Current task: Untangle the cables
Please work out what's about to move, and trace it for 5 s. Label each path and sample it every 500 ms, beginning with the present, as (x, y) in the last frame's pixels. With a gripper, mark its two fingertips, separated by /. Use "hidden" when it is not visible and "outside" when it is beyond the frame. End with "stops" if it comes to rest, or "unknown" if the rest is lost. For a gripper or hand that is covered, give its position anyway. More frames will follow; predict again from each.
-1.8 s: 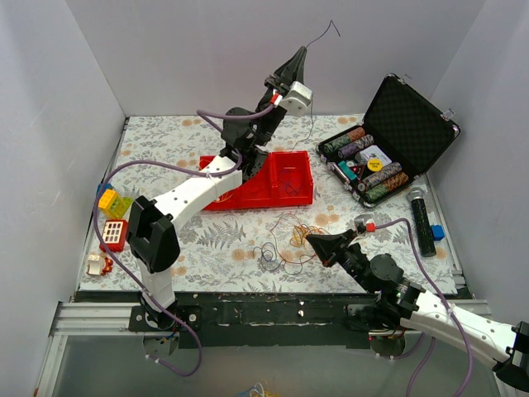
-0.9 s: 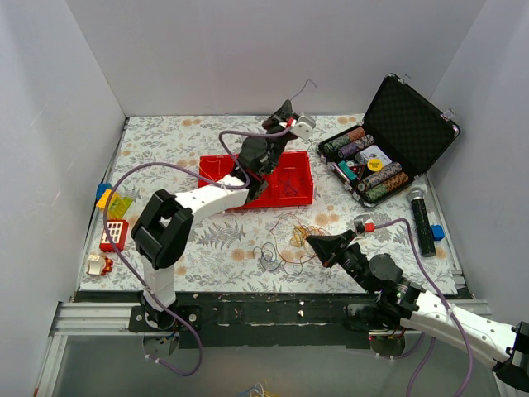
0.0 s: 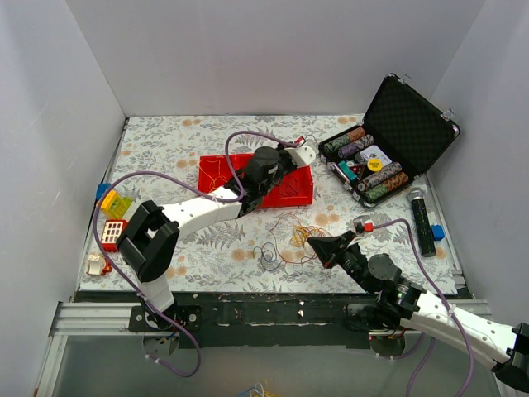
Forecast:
purple cable: (274, 256) (274, 256) (274, 256) (274, 256) (274, 256) (274, 256) (276, 253) (276, 250) (279, 239) (311, 172) (306, 158)
robot's left gripper: (288, 147)/(289, 149) (287, 162)/(288, 163) (287, 177)/(288, 179) (286, 176)/(287, 178) (288, 166)/(305, 188) (283, 135)/(300, 167) (282, 188)/(284, 223) (293, 223)/(289, 239) (298, 202)/(298, 204) (296, 140)/(296, 142) (293, 95)/(294, 98)
robot's right gripper: (309, 238)/(309, 238) (309, 238)/(309, 238) (311, 239)/(311, 239) (311, 239)/(311, 239) (311, 241)/(311, 241) (308, 242)/(308, 242) (295, 232)/(295, 232) (289, 230)/(289, 230) (293, 230)/(300, 220) (289, 230)/(304, 211) (290, 233)/(306, 216)

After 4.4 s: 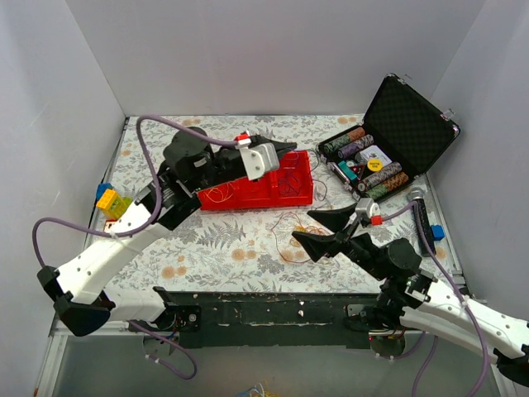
purple cable: (312, 175) (306, 160) (301, 146) (299, 154) (297, 165) (294, 173) (292, 180) (295, 177) (291, 181) stops
robot's left gripper: (297, 145)/(298, 147) (293, 101)/(295, 104) (297, 105)/(299, 106) (292, 106)/(294, 107) (292, 123)/(294, 124) (282, 135)/(283, 136) (298, 149)/(299, 151) (287, 160)/(289, 161) (283, 170)/(296, 177) (284, 162)/(300, 174) (268, 222)/(269, 247)
robot's right gripper: (293, 231)/(307, 212) (288, 232)/(304, 214) (299, 243)/(314, 231) (303, 244)/(318, 233) (307, 242)/(322, 233) (309, 242)/(324, 234) stops

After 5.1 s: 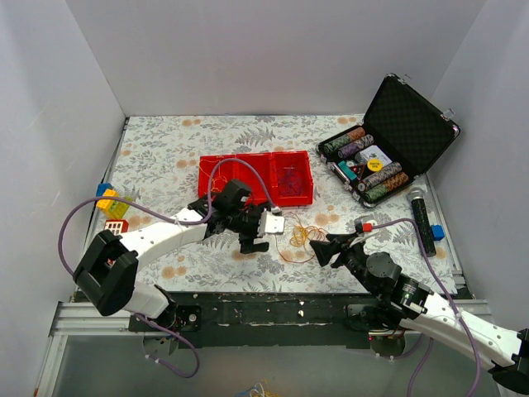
red cable: (298, 238) (298, 238) (298, 238) (298, 236) (286, 223) (298, 234) (315, 245) (322, 203) (327, 170) (323, 119) (320, 160)
yellow cable: (303, 237) (303, 237) (303, 237) (300, 238) (285, 230) (298, 242) (313, 263) (305, 259) (311, 274) (310, 234) (293, 249)
yellow cable: (301, 237) (301, 237) (301, 237) (298, 238) (284, 230) (298, 242) (313, 264) (304, 262) (309, 280) (310, 238) (292, 254)
robot's left gripper: (269, 225)/(267, 251) (280, 232)/(270, 250) (280, 243)/(277, 246) (279, 235)/(278, 236) (291, 181)/(291, 183) (305, 191)/(306, 194) (326, 199)/(326, 201) (327, 155)/(328, 158) (327, 102)/(329, 104) (306, 27)/(309, 29) (333, 79)/(335, 82)
robot's right gripper: (311, 241)/(326, 235) (312, 240)/(326, 234) (314, 239)/(326, 235) (311, 237)/(330, 229) (311, 229)/(332, 218) (299, 224)/(320, 207) (288, 227)/(304, 209) (295, 241)/(307, 231) (293, 243)/(306, 235) (292, 244)/(305, 237) (294, 236)/(311, 220)

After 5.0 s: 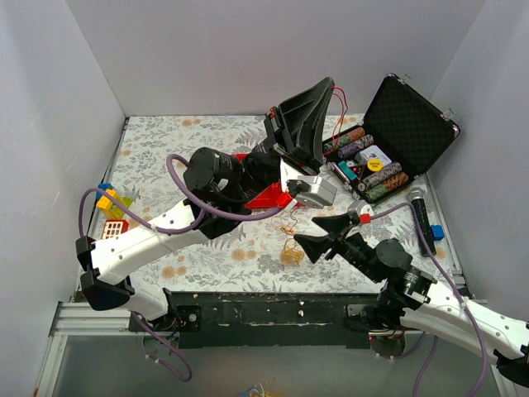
red cable: (320, 163) (326, 133) (332, 103) (330, 75) (308, 115) (267, 93) (255, 102) (261, 109) (266, 103) (257, 104) (258, 137)
yellow cable: (292, 251) (299, 257) (306, 264) (312, 270) stops
yellow cable: (291, 256) (298, 261) (304, 266) (310, 270) stops
robot's left gripper: (333, 79)/(335, 82) (335, 81)/(337, 84) (333, 79)/(335, 81) (301, 8)/(305, 10) (303, 39)/(306, 41) (245, 48)/(249, 49) (244, 59)/(247, 60) (243, 63)/(245, 64) (249, 53)/(251, 54) (250, 47)/(253, 47) (250, 89)/(252, 90)
robot's right gripper: (295, 234)/(312, 218) (297, 215)/(313, 204) (302, 210)/(311, 205) (305, 242)/(313, 238) (301, 235)/(312, 229) (306, 231)/(317, 225) (309, 232)/(319, 226) stops

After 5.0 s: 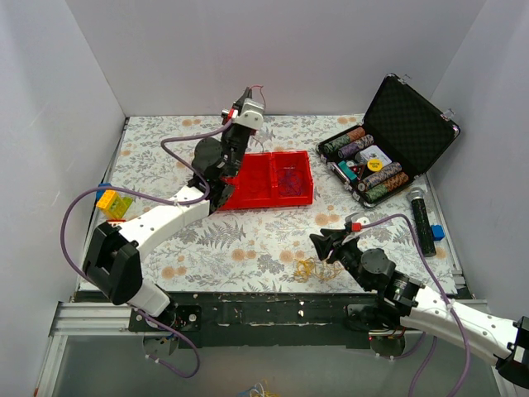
red cable: (258, 136) (256, 160) (255, 171) hidden hidden hidden hidden hidden (255, 179) stops
robot's left gripper: (250, 89)/(252, 89) (254, 125)/(256, 126) (252, 143)/(253, 144) (258, 154)/(259, 155) (248, 171)/(250, 171) (249, 176)/(251, 176) (245, 160)/(269, 176) (257, 167)/(276, 193) (294, 242)/(294, 270) (299, 254)/(297, 267) (299, 259)/(299, 261)
robot's right gripper: (311, 234)/(320, 230) (312, 235)/(322, 230) (312, 236)/(322, 232) (313, 235)/(322, 231) (314, 234)/(323, 231) (315, 235)/(324, 232) (315, 236)/(325, 233) (317, 231)/(327, 228) (326, 227)/(336, 225) stops

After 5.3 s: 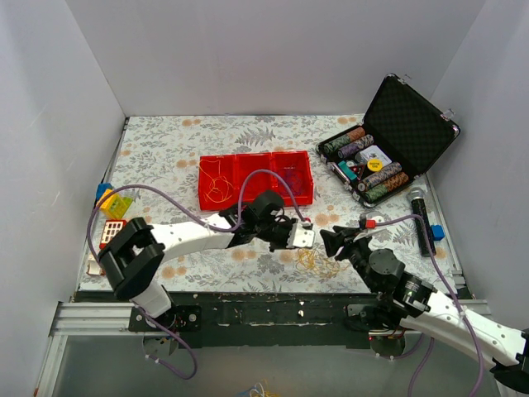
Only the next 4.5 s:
yellow cable: (313, 261) (303, 245) (300, 243) (301, 240) (302, 235) (307, 222) (308, 213) (302, 195) (290, 157) (221, 128)
yellow cable: (315, 264) (304, 249) (302, 246) (303, 246) (305, 246) (299, 253) (292, 261) stops
robot's left gripper: (301, 247)/(301, 248) (300, 227)/(300, 229) (295, 224)/(295, 226) (293, 224)/(293, 226) (299, 217)/(299, 219) (309, 192)/(309, 195) (307, 187)/(308, 190) (309, 188)/(309, 190) (274, 107)/(276, 109) (213, 90)/(216, 91)
robot's right gripper: (321, 230)/(333, 226) (305, 225)/(320, 216) (296, 229)/(307, 219) (295, 222)/(302, 216) (312, 211)/(313, 210) (321, 213)/(322, 212) (320, 208)/(339, 196) (299, 208)/(312, 197) (298, 233)/(313, 223) (298, 234)/(316, 222)

